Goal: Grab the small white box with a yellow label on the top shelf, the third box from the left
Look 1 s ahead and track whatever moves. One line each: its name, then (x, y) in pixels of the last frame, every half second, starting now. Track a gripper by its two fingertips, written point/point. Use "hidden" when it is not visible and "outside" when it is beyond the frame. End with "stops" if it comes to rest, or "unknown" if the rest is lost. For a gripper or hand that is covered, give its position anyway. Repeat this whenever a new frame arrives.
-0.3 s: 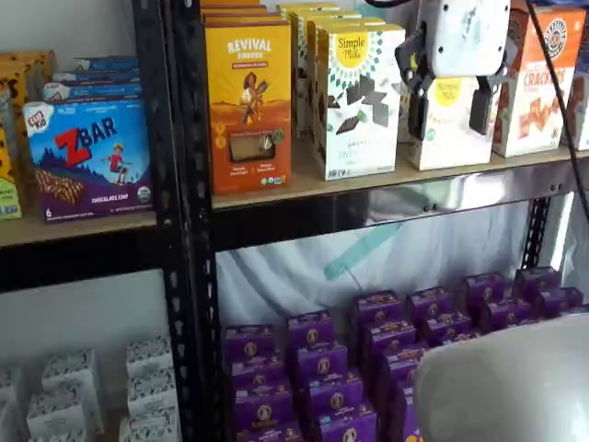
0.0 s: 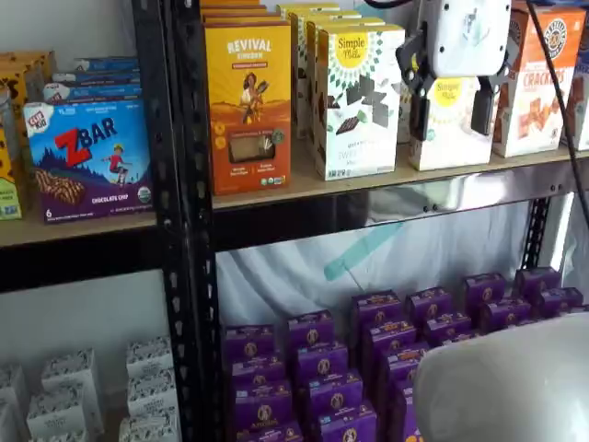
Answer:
white gripper with black fingers: (420, 139)/(481, 134) (428, 130)/(486, 122) (431, 107)/(484, 99)

